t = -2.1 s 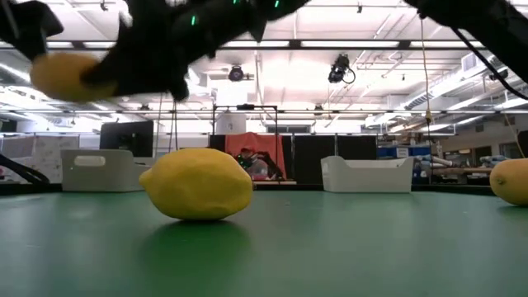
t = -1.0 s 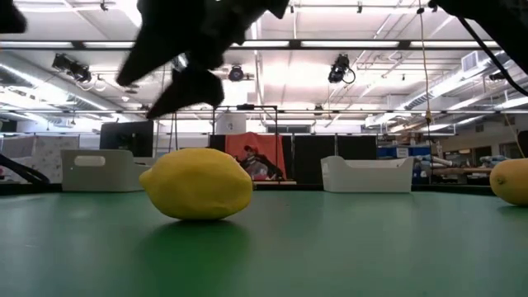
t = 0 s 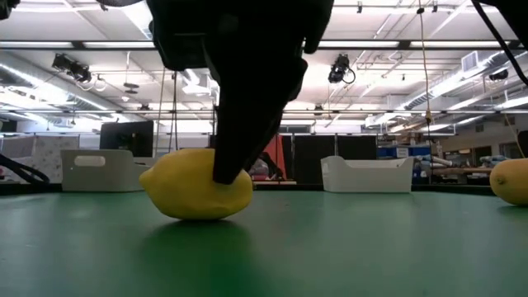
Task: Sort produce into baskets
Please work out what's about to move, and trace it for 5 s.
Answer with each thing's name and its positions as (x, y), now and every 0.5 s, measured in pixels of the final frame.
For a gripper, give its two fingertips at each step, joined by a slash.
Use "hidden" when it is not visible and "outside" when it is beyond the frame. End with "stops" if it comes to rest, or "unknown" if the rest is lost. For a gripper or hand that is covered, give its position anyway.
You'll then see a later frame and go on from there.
yellow lemon: (197, 184) (160, 174) (80, 59) (76, 2) (33, 26) (7, 40) hidden hidden hidden hidden hidden
orange-yellow mango: (523, 181) (523, 181) (523, 181) (523, 181) (523, 181) (523, 181) (523, 181) (523, 181) (523, 181) (523, 181) (502, 181)
robot's left gripper: outside outside outside (79, 20)/outside (86, 17)/outside outside outside outside outside (19, 47)/outside (46, 32)/outside
robot's right gripper: (225, 176)/(229, 189) (187, 169)/(197, 180) (98, 58)/(119, 85) outside/(102, 24) outside/(105, 29) (285, 105)/(292, 115) (294, 82)/(304, 93) (315, 54)/(322, 70) (453, 85)/(435, 98) outside outside/(508, 176)

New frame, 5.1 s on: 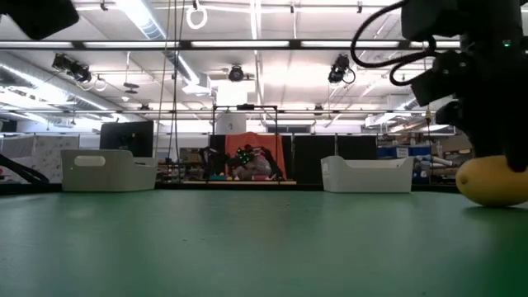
orange-yellow mango: (497, 181) (455, 181) (364, 121) (274, 60) (216, 38) (207, 39) (172, 65) hidden hidden hidden hidden
robot's left gripper: (64, 24)/outside (112, 7)/outside (120, 23)/outside (183, 41)/outside (205, 40)/outside (215, 55)/(223, 17) (143, 80)/(145, 61) outside outside outside outside
robot's right gripper: (523, 177)/(495, 177) (477, 185)/(454, 187) (430, 172)/(423, 182) (263, 69)/(271, 81) (196, 52)/(212, 61) (202, 49)/(217, 57) (266, 55)/(283, 79) (341, 28)/(347, 69) (439, 28)/(420, 62) outside/(473, 51) outside

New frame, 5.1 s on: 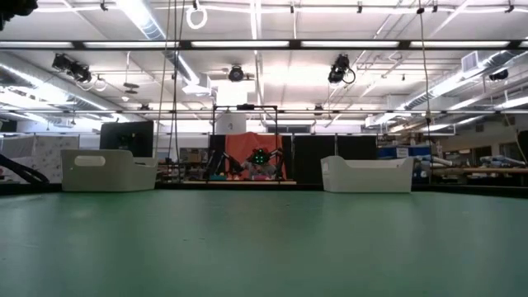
round orange-yellow fruit: hidden hidden hidden (288, 46) (242, 38) (232, 45) (112, 46) (7, 43) hidden hidden hidden
robot's left gripper: outside outside outside (132, 19)/outside (206, 60)/outside (232, 69)/(246, 27) (162, 90)/(168, 62) outside outside outside outside
robot's right gripper: outside outside outside (288, 64)/(291, 78) (220, 40)/(231, 54) (223, 54)/(232, 64) (262, 71)/(274, 93) (252, 67)/(266, 92) (255, 67)/(268, 94) (259, 44)/(274, 76) outside

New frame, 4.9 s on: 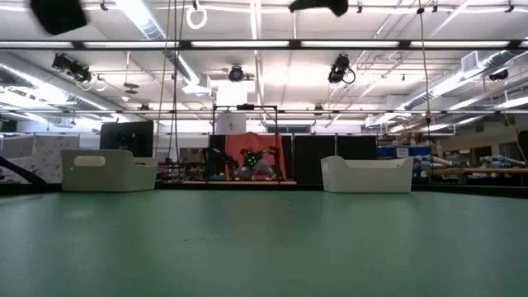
robot's left gripper: (59, 13)/outside outside outside outside (139, 35)/(139, 35) (140, 61)/(140, 61) (133, 63)/(133, 63) (131, 76)/(131, 76) (131, 80)/(131, 80) (131, 82)/(131, 82) (135, 82)/(134, 80)
robot's right gripper: outside/(288, 13) outside outside outside (406, 38)/(405, 39) (417, 43)/(417, 43) (417, 55)/(416, 56) (425, 35)/(424, 36) (422, 57)/(421, 58) (425, 70)/(424, 71) (424, 73)/(421, 75)

